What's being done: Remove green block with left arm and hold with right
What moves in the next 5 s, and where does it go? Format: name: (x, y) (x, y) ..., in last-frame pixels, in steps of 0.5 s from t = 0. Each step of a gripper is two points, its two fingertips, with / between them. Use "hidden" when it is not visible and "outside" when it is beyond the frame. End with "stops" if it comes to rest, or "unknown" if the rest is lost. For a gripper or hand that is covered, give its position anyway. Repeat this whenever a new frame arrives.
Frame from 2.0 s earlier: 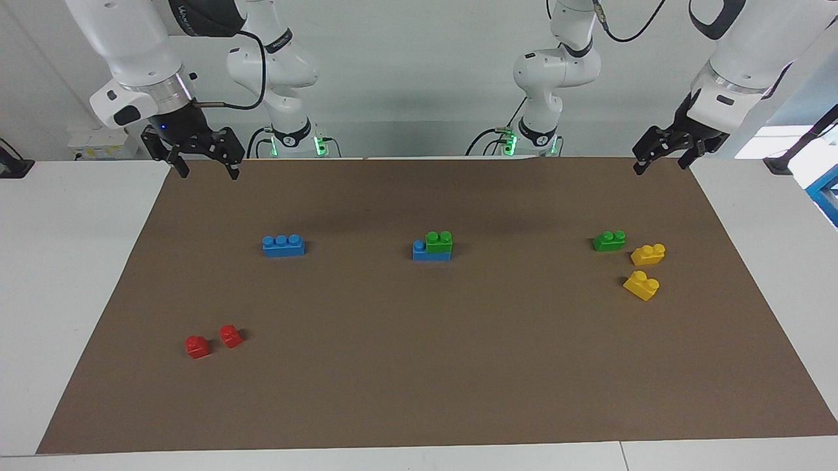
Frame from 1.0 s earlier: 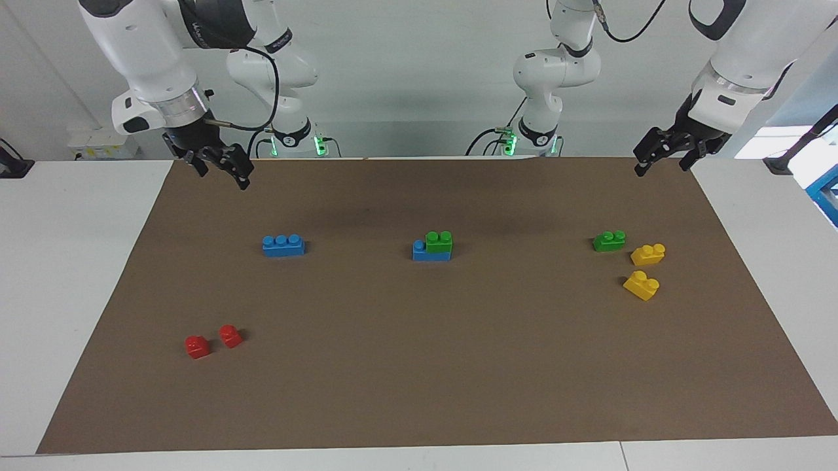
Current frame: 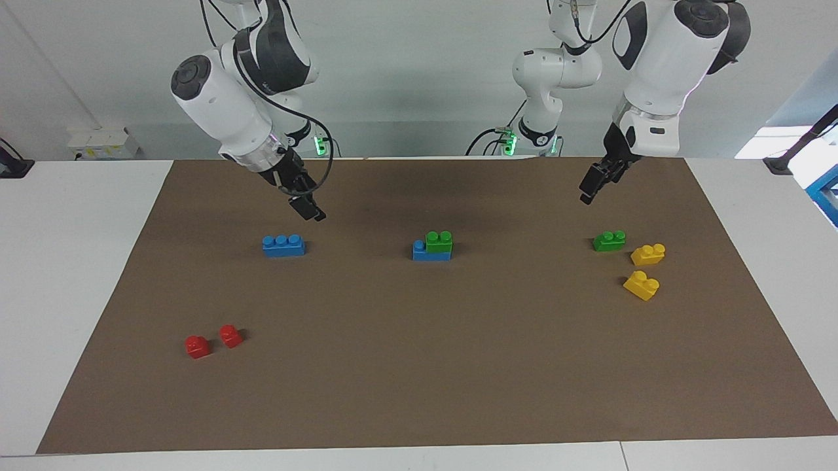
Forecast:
robot's left gripper: (589, 201)/(614, 181) (545, 213)/(554, 185) (500, 221)/(497, 192) (471, 241)/(463, 212) (463, 252)/(454, 224) (448, 253)/(440, 226) stops
robot's right gripper: (313, 188)/(322, 217) (346, 199)/(348, 232) (371, 205)/(373, 237) (388, 212)/(390, 243) (397, 215)/(399, 244) (406, 217)/(408, 245) (410, 224)/(412, 252) (410, 231)/(411, 259) (415, 232)/(415, 260) (418, 236)/(418, 263) (424, 244)/(424, 260)

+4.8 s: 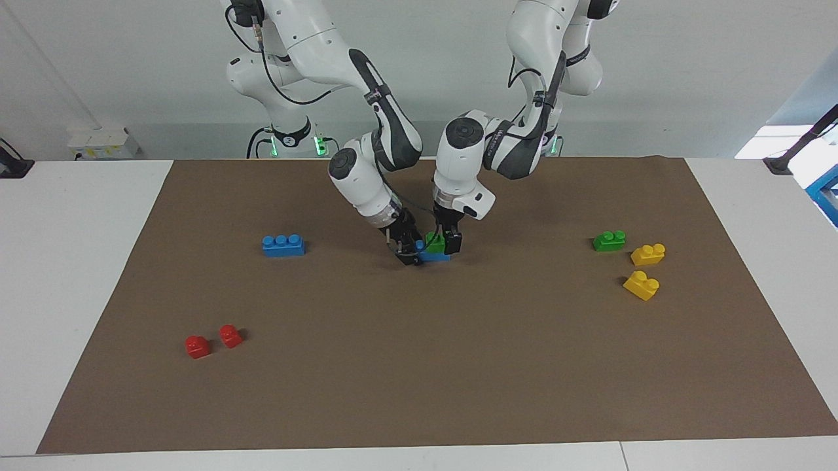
green block: (439, 242) (440, 241) (440, 240) (441, 239) (449, 233) (482, 222) (530, 233) (575, 245) (593, 256) (587, 266) (588, 268)
long blue block: (432, 251) (432, 251) (432, 251) (432, 251) (432, 251) (411, 257) (347, 267) (295, 271) (285, 272) (280, 276) (277, 278)
robot's left gripper: (448, 254)/(440, 226) (449, 254)/(440, 226) (447, 251)/(441, 233) (445, 249)/(442, 238) (459, 240)/(454, 230) (489, 231)/(486, 220) (536, 244)/(538, 233) (578, 256)/(581, 246) (597, 270)/(601, 261) (589, 277)/(595, 268) (590, 278)/(596, 270)
robot's right gripper: (420, 241)/(420, 264) (428, 249)/(428, 259) (427, 249)/(428, 259) (427, 250)/(428, 260) (426, 251)/(427, 261) (407, 256)/(408, 267) (340, 267)/(340, 279) (290, 272)/(289, 283) (282, 273)/(282, 284) (276, 277)/(275, 288) (274, 280)/(273, 291)

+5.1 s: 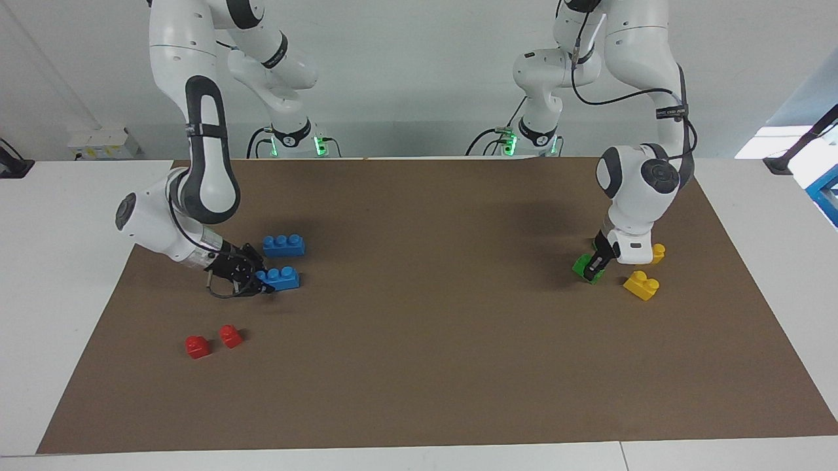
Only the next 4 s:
robot's left gripper: (590, 279)/(596, 271) (589, 281)/(602, 267) (603, 279)/(624, 259) (617, 255)/(647, 240) (635, 203)/(670, 191) (641, 174)/(683, 167) (637, 161)/(678, 155) stops
robot's right gripper: (274, 280)/(273, 291) (274, 279)/(273, 291) (269, 259)/(271, 287) (252, 217)/(259, 246) (214, 174)/(236, 192) (174, 174)/(219, 177) stops

